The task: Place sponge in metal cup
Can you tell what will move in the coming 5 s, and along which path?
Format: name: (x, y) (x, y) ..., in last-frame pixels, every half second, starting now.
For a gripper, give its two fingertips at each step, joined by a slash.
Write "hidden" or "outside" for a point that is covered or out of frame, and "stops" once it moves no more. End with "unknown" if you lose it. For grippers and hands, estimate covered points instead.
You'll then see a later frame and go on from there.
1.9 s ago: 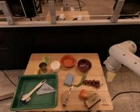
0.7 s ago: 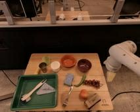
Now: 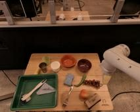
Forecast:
robot's right gripper: (103, 83)/(99, 67) (100, 84)/(95, 68) (96, 85)/(90, 70) (91, 87)/(84, 71) (87, 86)/(79, 71) (84, 86)/(76, 72) (82, 86)/(74, 71) (79, 85)/(71, 71) (77, 85)/(70, 71) (76, 85)/(68, 72) (75, 83)/(65, 72)

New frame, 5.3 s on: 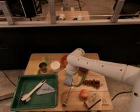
blue sponge: (69, 80) (69, 80) (70, 80) (70, 80) (70, 81) (70, 81) (71, 80) (71, 78) (71, 77) (71, 75) (71, 73)
robot's right gripper: (74, 82)/(62, 73) (73, 84)/(61, 76) (72, 84)/(60, 77) (74, 84)/(62, 77) (73, 84)/(65, 79) (70, 82)/(69, 80) (72, 80)/(71, 80) (73, 79)/(71, 78) (76, 78)/(72, 76) (76, 75)/(74, 74) (77, 72)/(75, 70)

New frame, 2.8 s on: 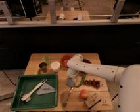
blue sponge: (71, 81) (71, 79) (71, 77) (71, 76) (71, 74) (71, 72) (71, 70) (71, 68) (72, 66) (72, 64) (72, 63)
robot's right gripper: (71, 81)/(69, 80) (72, 80)/(71, 79) (75, 79)/(72, 77) (75, 76)/(74, 75) (76, 72)/(75, 71) (76, 70)/(74, 69) (75, 67)/(74, 67) (75, 65)/(74, 65) (73, 64)/(72, 64) (73, 63)/(72, 63) (72, 62)/(71, 61)

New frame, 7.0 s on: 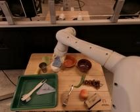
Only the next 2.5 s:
blue sponge: (57, 62) (50, 64) (42, 66) (39, 65) stops
robot's right gripper: (56, 62)/(55, 61) (48, 64)/(47, 64) (41, 66)/(39, 66) (37, 65)/(36, 64) (36, 64)/(35, 64) (37, 65)/(36, 64)

